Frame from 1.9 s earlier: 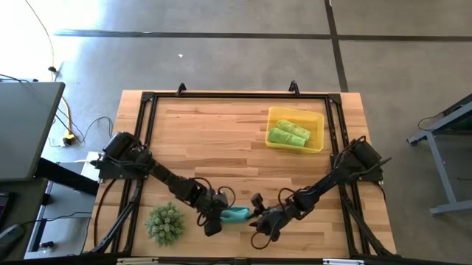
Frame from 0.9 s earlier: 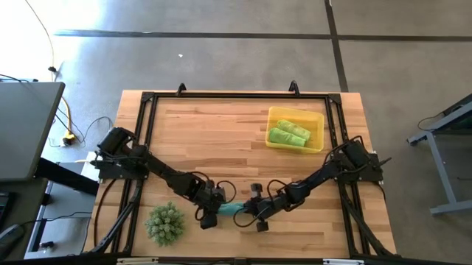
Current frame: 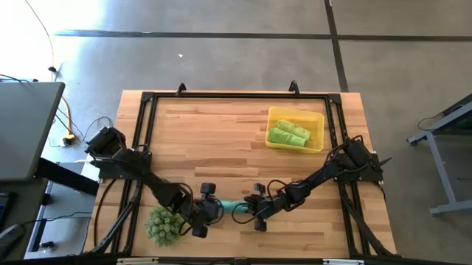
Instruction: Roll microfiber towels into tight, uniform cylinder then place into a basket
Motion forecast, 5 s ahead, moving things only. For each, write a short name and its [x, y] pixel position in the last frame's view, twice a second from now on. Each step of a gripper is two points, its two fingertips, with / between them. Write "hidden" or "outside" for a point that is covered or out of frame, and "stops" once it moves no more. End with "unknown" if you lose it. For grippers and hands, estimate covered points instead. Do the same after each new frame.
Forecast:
teal microfiber towel: [234, 207] [235, 207] [237, 207] [238, 207] [238, 207] [238, 207] [238, 207] [239, 207] [240, 207] [254, 194] [280, 158]
robot's left gripper: [222, 208]/[220, 217] [223, 200]/[222, 210] [223, 205]/[223, 212] [225, 206]/[225, 213] [225, 206]/[225, 212] [225, 206]/[225, 213] [225, 206]/[225, 213] [225, 206]/[225, 213] [225, 204]/[225, 210] [224, 199]/[225, 206] [226, 195]/[227, 202]
robot's right gripper: [247, 211]/[247, 211] [247, 211]/[247, 211] [252, 213]/[251, 207] [241, 214]/[239, 205] [235, 220]/[233, 208] [235, 222]/[233, 210] [234, 216]/[233, 204] [237, 216]/[237, 205] [241, 209]/[241, 209] [257, 194]/[257, 194] [282, 160]/[282, 160]

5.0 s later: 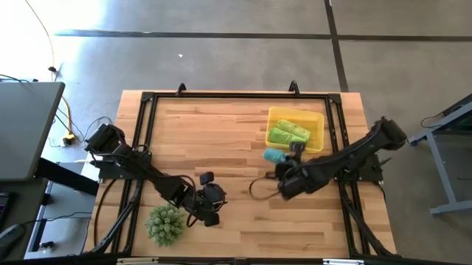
teal microfiber towel: [280, 158] [283, 148] [286, 138] [288, 130] stops
robot's left gripper: [226, 195]/[227, 202] [229, 188]/[230, 195] [231, 181]/[233, 188] [231, 182]/[233, 188] [231, 182]/[233, 188] [230, 181]/[232, 188] [206, 166]/[206, 173] [195, 157]/[196, 164] [195, 149]/[197, 157] [197, 162]/[198, 169] [203, 152]/[204, 159]
robot's right gripper: [282, 160]/[282, 160] [291, 137]/[291, 137] [289, 133]/[289, 133] [288, 134]/[288, 133] [285, 138]/[290, 128] [274, 139]/[278, 127] [265, 179]/[265, 167] [271, 180]/[271, 170] [280, 169]/[283, 161] [281, 174]/[283, 165] [282, 182]/[282, 172]

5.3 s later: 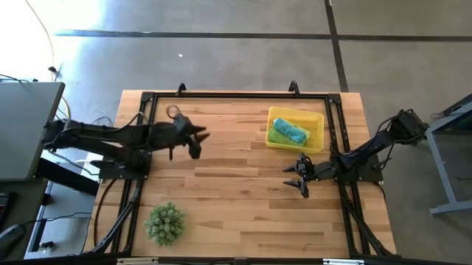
robot's left gripper: [207, 130]/[210, 135] [191, 115]/[194, 118] [181, 117]/[185, 119] [181, 116]/[184, 119] [177, 112]/[180, 114] [165, 104]/[168, 106] [159, 100]/[163, 101] [154, 97]/[158, 98] stops
robot's right gripper: [282, 182]/[282, 172] [283, 182]/[282, 172] [284, 182]/[283, 171] [288, 178]/[287, 167] [293, 172]/[291, 162] [296, 161]/[295, 151] [303, 125]/[306, 119] [317, 104]/[324, 102] [335, 97]/[343, 98] stops

